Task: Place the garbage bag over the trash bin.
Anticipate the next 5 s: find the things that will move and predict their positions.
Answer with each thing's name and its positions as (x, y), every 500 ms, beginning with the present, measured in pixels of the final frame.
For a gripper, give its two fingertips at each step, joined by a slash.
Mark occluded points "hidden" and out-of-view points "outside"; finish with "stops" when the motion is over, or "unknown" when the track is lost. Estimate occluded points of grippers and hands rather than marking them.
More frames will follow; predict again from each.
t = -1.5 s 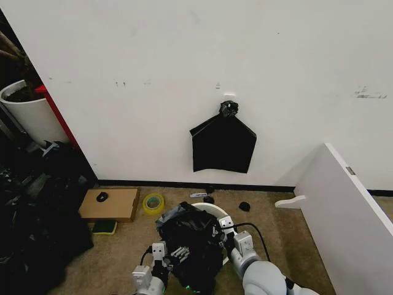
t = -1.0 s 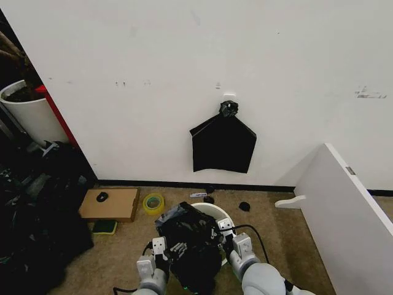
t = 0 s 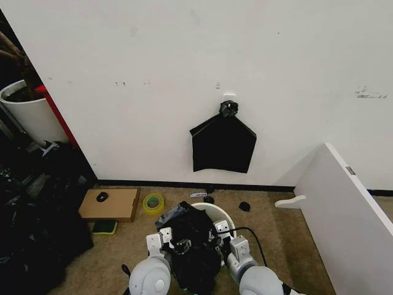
black garbage bag: (192, 245) (186, 236) (181, 227) (179, 218) (181, 210) (183, 203) (178, 194) (176, 186) (176, 177) (174, 177) (175, 181)
white trash bin: (203, 237) (192, 232) (182, 226) (176, 221) (177, 218) (179, 214) (176, 204) (176, 189) (177, 179) (174, 180) (175, 183)
robot's left gripper: (170, 241)/(189, 237) (171, 240)/(178, 239) (156, 224)/(157, 224) (149, 212)/(150, 212) (154, 209)/(155, 209) (149, 193)/(149, 193) (148, 177)/(149, 177) (146, 170)/(147, 170) (148, 168)/(149, 168) (142, 171)/(143, 171) (145, 176)/(145, 175)
robot's right gripper: (208, 221)/(208, 221) (209, 221)/(209, 221) (208, 209)/(208, 210) (215, 194)/(215, 194) (231, 182)/(231, 182) (230, 199)/(230, 199) (208, 215)/(208, 215) (206, 214)/(202, 218) (217, 208)/(206, 223) (219, 214)/(205, 237) (224, 195)/(206, 213)

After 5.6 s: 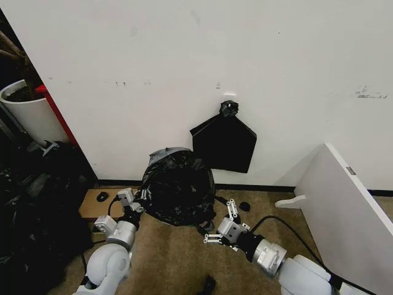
black garbage bag: (178, 187) (183, 192) (187, 192) (187, 191) (186, 190) (191, 190) (192, 183) (177, 184) (177, 202) (179, 228) (182, 228)
white trash bin: (178, 189) (183, 194) (187, 194) (187, 192) (187, 188) (192, 183) (192, 182) (177, 184) (177, 200) (181, 216) (184, 215)
robot's left gripper: (149, 178)/(150, 178) (151, 176)/(152, 176) (158, 177)/(159, 177) (158, 176)/(158, 176) (154, 173)/(155, 173) (160, 173)/(161, 173) (156, 170)/(157, 170) (145, 170)/(145, 169) (153, 183)/(153, 183) (162, 202)/(163, 203) (166, 203)/(166, 203)
robot's right gripper: (212, 197)/(196, 220) (204, 204)/(196, 215) (198, 210)/(191, 222) (195, 217)/(191, 224) (182, 234)/(182, 234) (180, 241)/(180, 241) (197, 225)/(197, 226) (193, 256)/(192, 275) (210, 183)/(192, 207) (210, 196)/(197, 222) (200, 208)/(192, 225)

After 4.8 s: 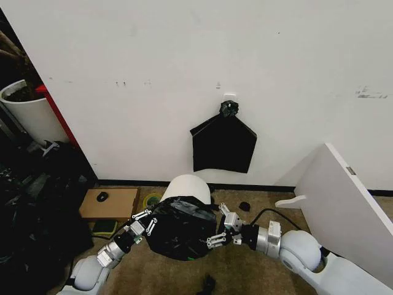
black garbage bag: (181, 229) (184, 228) (187, 228) (192, 231) (193, 229) (192, 230) (190, 230) (187, 216) (179, 188) (195, 197) (209, 203)
white trash bin: (183, 215) (185, 215) (189, 218) (192, 221) (193, 219) (193, 220) (191, 219) (187, 208) (180, 190) (196, 198) (209, 205)
robot's left gripper: (164, 202)/(165, 203) (168, 202)/(168, 203) (169, 204)/(170, 205) (177, 207)/(178, 208) (174, 204)/(174, 205) (170, 206)/(171, 207) (170, 206)/(170, 207) (162, 199)/(163, 199) (148, 179)/(149, 179) (174, 192)/(175, 192) (178, 191)/(178, 191)
robot's right gripper: (203, 206)/(193, 231) (200, 206)/(195, 214) (197, 206)/(197, 206) (210, 190)/(209, 190) (215, 184)/(213, 186) (230, 174)/(216, 179) (231, 184)/(216, 203) (237, 160)/(216, 173) (219, 193)/(197, 209) (212, 209)/(205, 213) (216, 204)/(216, 204)

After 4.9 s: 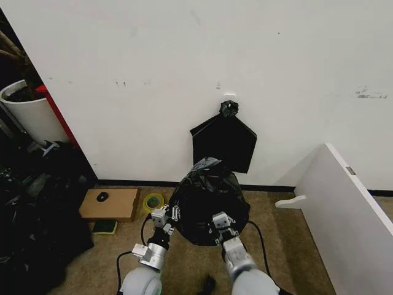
black garbage bag: (208, 203) (211, 202) (215, 205) (213, 205) (201, 198) (201, 199) (200, 199) (201, 198) (201, 199) (200, 201) (200, 202)
white trash bin: (208, 205) (211, 204) (215, 207) (213, 207) (201, 200) (201, 201) (200, 201) (201, 200) (201, 200) stops
robot's left gripper: (178, 191)/(178, 191) (180, 190)/(181, 190) (185, 193)/(185, 193) (184, 194)/(185, 194) (168, 185)/(169, 185) (170, 189)/(171, 189) (169, 189)/(169, 189) (164, 186)/(165, 186) (163, 188)/(164, 188) (171, 189)/(171, 190) (172, 194)/(173, 195)
robot's right gripper: (214, 207)/(214, 207) (217, 200)/(217, 200) (215, 195)/(214, 195) (207, 195)/(207, 195) (201, 202)/(201, 202) (199, 186)/(199, 186) (203, 180)/(203, 180) (220, 181)/(220, 181) (207, 186)/(206, 186) (190, 197)/(189, 197) (195, 186)/(195, 186)

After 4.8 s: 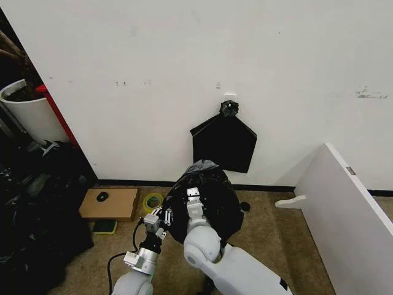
black garbage bag: (203, 203) (196, 199) (190, 195) (184, 191) (179, 180) (176, 176) (176, 176) (178, 176) (180, 176) stops
white trash bin: (203, 205) (197, 201) (191, 197) (185, 192) (182, 181) (183, 175) (183, 176) (183, 176) (184, 176) (184, 173) (184, 171)
robot's left gripper: (171, 192)/(172, 193) (169, 194)/(169, 194) (163, 191)/(164, 191) (154, 182)/(154, 182) (148, 172)/(149, 172) (151, 176)/(152, 175) (150, 175)/(150, 175) (151, 175)/(152, 175) (153, 178)/(154, 178) (152, 175)/(152, 175) (153, 172)/(153, 172)
robot's right gripper: (193, 190)/(193, 190) (200, 185)/(200, 185) (212, 187)/(212, 187) (182, 191)/(178, 193) (187, 185)/(169, 202) (223, 194)/(195, 205) (201, 198)/(186, 205) (204, 190)/(201, 191) (214, 179)/(214, 179) (227, 177)/(227, 177) (219, 188)/(219, 188)

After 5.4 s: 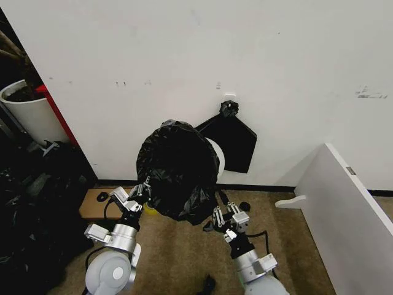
black garbage bag: (177, 172) (182, 179) (185, 184) (182, 201) (181, 217) (187, 224) (190, 224) (192, 227) (194, 229) (194, 232) (185, 232)
white trash bin: (182, 168) (185, 174) (186, 181) (184, 197) (184, 210) (190, 215) (193, 217) (194, 222) (195, 227) (194, 231) (185, 232)
robot's left gripper: (153, 171)/(153, 170) (153, 173)/(154, 173) (155, 173)/(156, 173) (157, 181)/(157, 181) (155, 195)/(155, 195) (165, 202)/(166, 202) (165, 199)/(165, 200) (162, 195)/(163, 195) (172, 212)/(173, 212) (161, 218)/(162, 218) (155, 221)/(158, 219)
robot's right gripper: (216, 191)/(210, 194) (231, 186)/(214, 200) (249, 184)/(230, 199) (261, 167)/(238, 171) (234, 178)/(212, 192) (237, 186)/(218, 202) (241, 178)/(219, 191) (260, 150)/(229, 165) (277, 142)/(240, 151) (276, 142)/(241, 151) (269, 146)/(235, 155)

